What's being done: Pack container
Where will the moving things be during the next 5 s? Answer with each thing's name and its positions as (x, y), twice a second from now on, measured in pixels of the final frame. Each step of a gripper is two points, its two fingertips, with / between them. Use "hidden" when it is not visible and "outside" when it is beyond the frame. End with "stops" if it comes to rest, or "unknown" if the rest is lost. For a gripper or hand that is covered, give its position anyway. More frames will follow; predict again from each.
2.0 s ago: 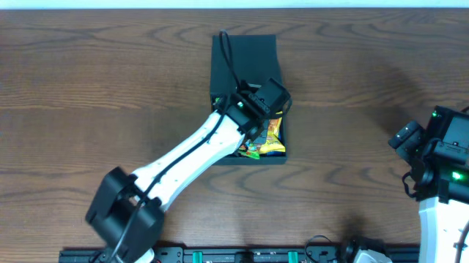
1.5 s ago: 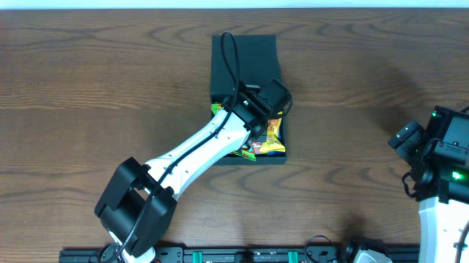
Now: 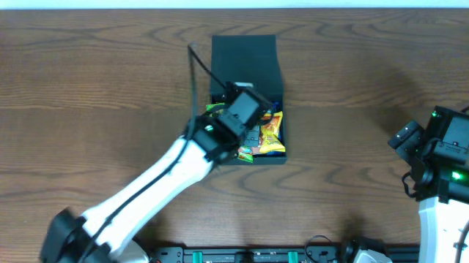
green Haribo candy bag: (233, 130) (234, 128) (235, 125) (235, 123) (236, 122) (237, 121) (238, 122) (235, 125) (238, 124) (241, 125) (243, 125)
robot's left gripper: (245, 122)/(245, 123) (234, 143)/(235, 143) (245, 159)/(246, 159) (252, 145)/(252, 145) (256, 143)/(256, 143) (242, 122)/(243, 122) (238, 125)/(238, 125) (230, 128)/(230, 129) (238, 128)/(239, 128) (241, 126)/(242, 126) (237, 108)/(238, 108)

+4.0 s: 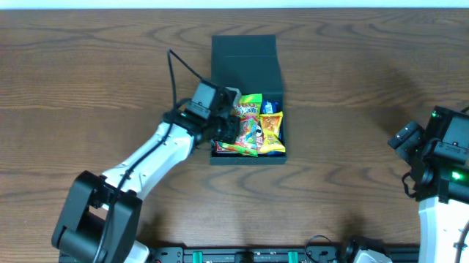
robot's left gripper: (238, 128)/(239, 128) (241, 126)/(242, 126) (237, 108)/(238, 108) (247, 112)/(248, 112) (253, 109)/(253, 109) (231, 123)/(232, 123) (227, 133)/(228, 134) (228, 131)/(229, 131) (249, 143)/(249, 143) (229, 134)/(230, 134) (232, 128)/(233, 128)

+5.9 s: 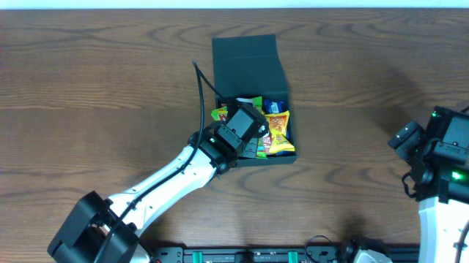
robot's left gripper: (244, 133)/(245, 134) (235, 123)/(236, 123) (224, 112)/(225, 112) (232, 111)/(233, 111) (236, 110)/(236, 110) (239, 109)/(240, 109) (205, 103)/(205, 103) (98, 128)/(132, 109) (91, 129)/(126, 109) stops
robot's right gripper: (408, 135)/(443, 166) (408, 135)/(443, 166) (408, 135)/(443, 166) (408, 135)/(443, 166) (408, 135)/(443, 166) (408, 135)/(443, 166) (408, 135)/(443, 166) (389, 124)/(420, 152) (298, 119)/(338, 119) (239, 135)/(239, 135) (247, 146)/(247, 146)

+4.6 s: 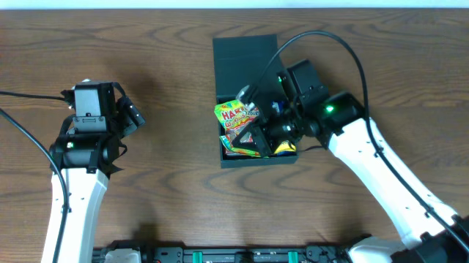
robot's right gripper: (234, 144)/(234, 144) (248, 140)/(248, 140) (244, 152)/(244, 152) (244, 147)/(244, 147) (233, 148)/(233, 148) (237, 146)/(237, 146) (240, 130)/(240, 130) (251, 125)/(251, 125) (248, 102)/(248, 102) (244, 112)/(244, 112) (247, 112)/(247, 112)

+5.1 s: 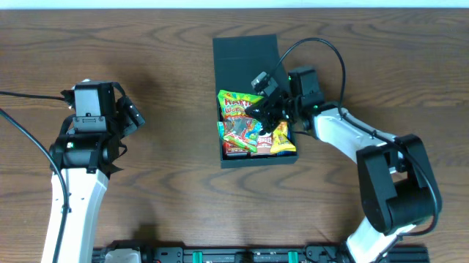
robot's right gripper: (246, 111)/(246, 111) (227, 106)/(227, 106) (225, 106)/(225, 106) (232, 105)/(232, 105) (226, 95)/(226, 95) (224, 105)/(224, 105) (229, 112)/(229, 112) (228, 131)/(228, 131) (238, 145)/(238, 145) (250, 141)/(250, 141) (293, 125)/(310, 123)

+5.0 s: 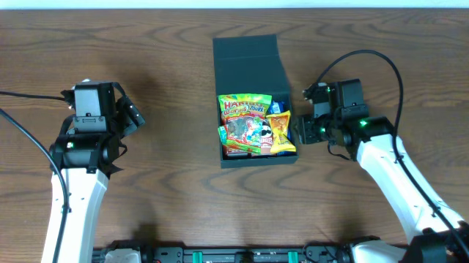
green Haribo candy bag: (244, 123) (244, 123) (245, 123) (246, 123) (242, 129) (237, 135) (237, 135) (237, 135) (237, 135) (236, 135) (227, 136)
dark box with hinged lid: (254, 102) (254, 102) (256, 103) (258, 105) (256, 113) (255, 121) (255, 121) (255, 121) (255, 121) (253, 119) (240, 109)
small Pringles can: (262, 136) (262, 136) (262, 138) (261, 140) (253, 150) (248, 159) (248, 159) (248, 159) (248, 159) (248, 157) (244, 152)
yellow snack packet: (281, 132) (281, 132) (280, 136) (279, 140) (271, 153) (265, 163) (265, 164) (265, 164) (265, 164) (265, 161) (262, 152)
blue snack packet: (279, 127) (279, 127) (279, 130) (279, 133) (274, 144) (270, 153) (270, 153) (270, 153) (270, 153) (270, 150) (264, 141)
red snack packet: (234, 132) (234, 132) (234, 133) (234, 133) (229, 138) (225, 144) (225, 144) (225, 144) (225, 144) (224, 144) (218, 145)
robot's right gripper: (293, 125)/(310, 123) (290, 109)/(313, 102) (296, 102)/(296, 102) (296, 110)/(296, 110) (287, 138)/(287, 138) (281, 145)/(293, 149) (303, 140)/(314, 143) (329, 127)/(329, 127) (306, 123)/(306, 123) (287, 110)/(287, 110) (272, 73)/(272, 73)

